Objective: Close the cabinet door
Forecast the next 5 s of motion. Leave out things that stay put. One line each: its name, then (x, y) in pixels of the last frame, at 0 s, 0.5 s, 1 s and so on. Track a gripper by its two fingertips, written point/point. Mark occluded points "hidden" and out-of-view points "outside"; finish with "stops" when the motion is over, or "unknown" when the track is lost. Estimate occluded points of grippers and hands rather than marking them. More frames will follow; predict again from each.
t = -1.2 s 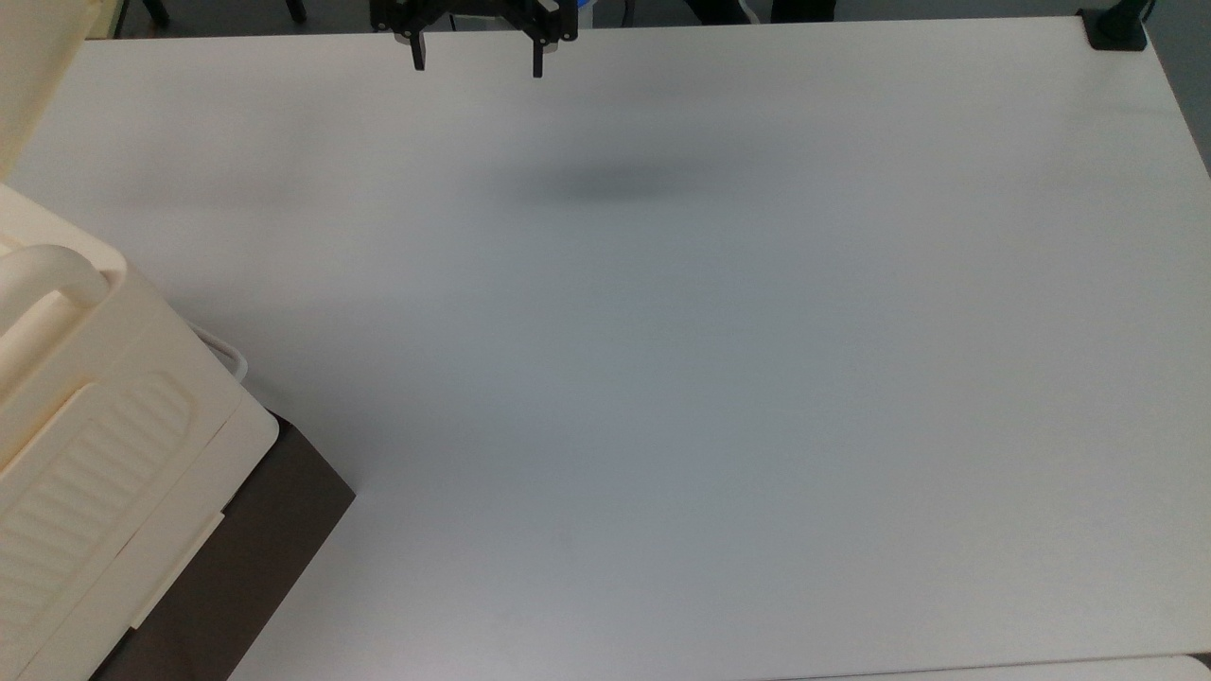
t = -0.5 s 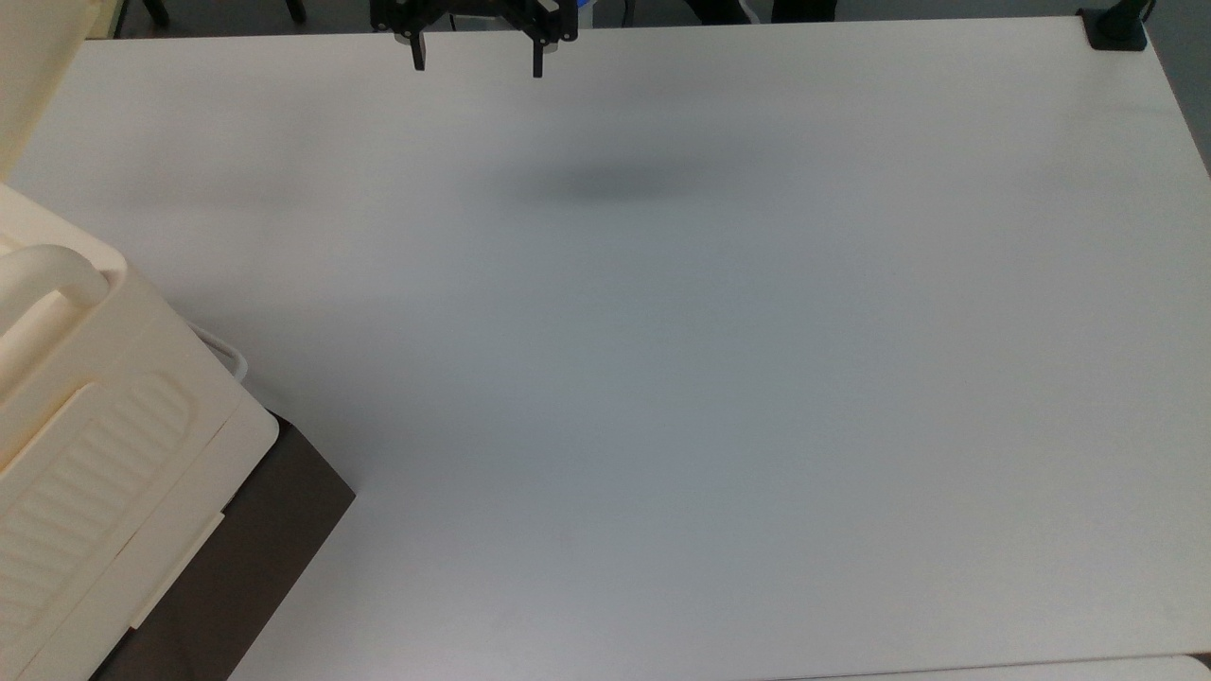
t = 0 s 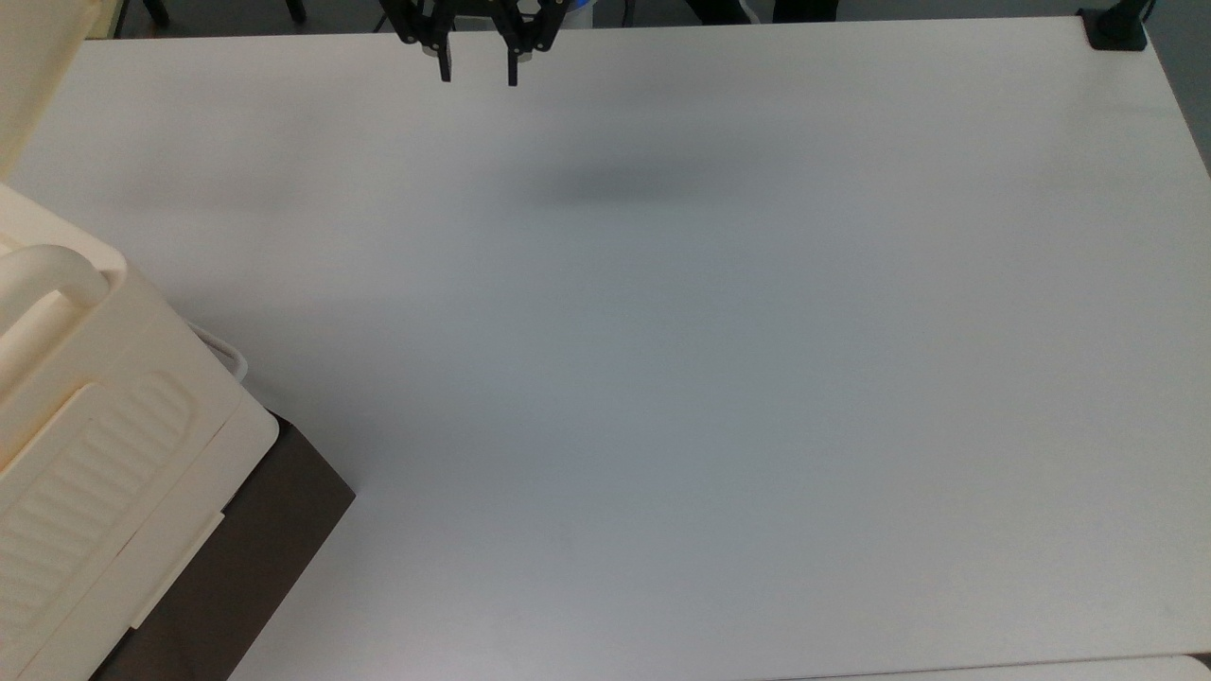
cream cabinet door: (27, 68) (27, 68) (27, 68) (27, 68) (27, 68) (27, 68) (27, 68) (51, 76) (100, 154) (103, 293) (102, 299)
gripper: (445, 70)/(512, 74) (475, 74)/(477, 74) (391, 36)/(392, 36) outside outside outside outside outside outside (78, 64)/(79, 65) (96, 177)/(97, 177)

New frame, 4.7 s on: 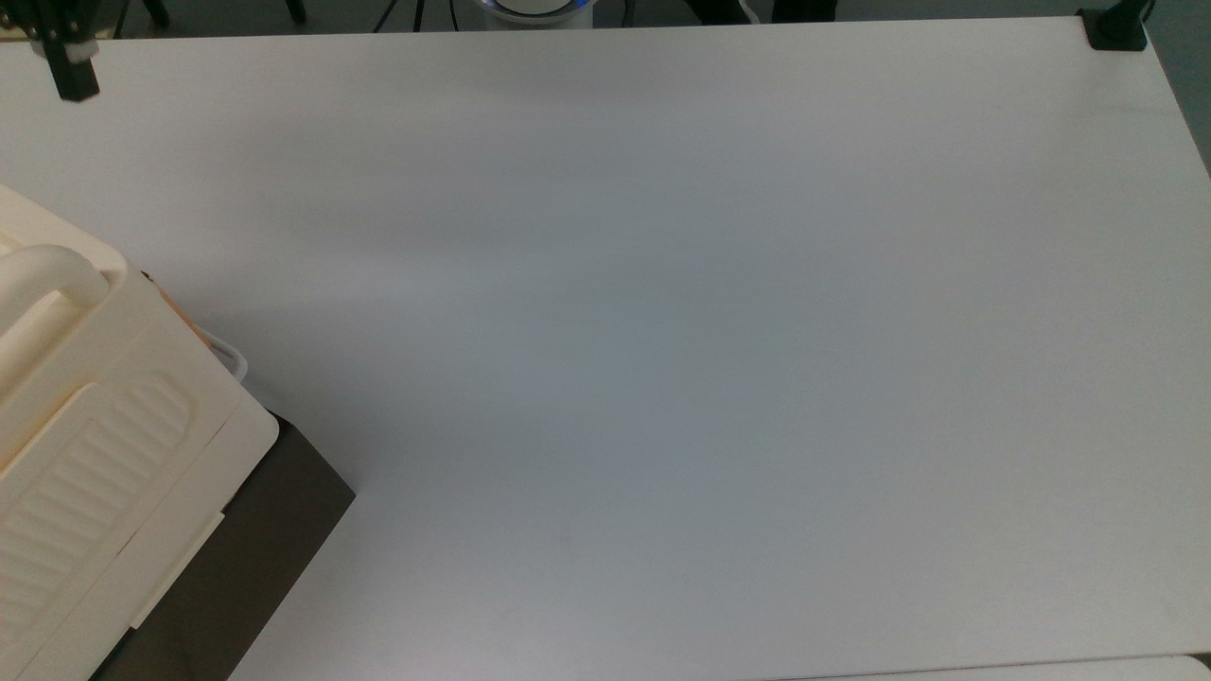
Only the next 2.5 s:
gripper: (84, 107)/(85, 107) (178, 217)/(179, 217) (390, 199)/(391, 199) (476, 90)/(480, 90) (450, 81)/(515, 82) (426, 70)/(533, 74)

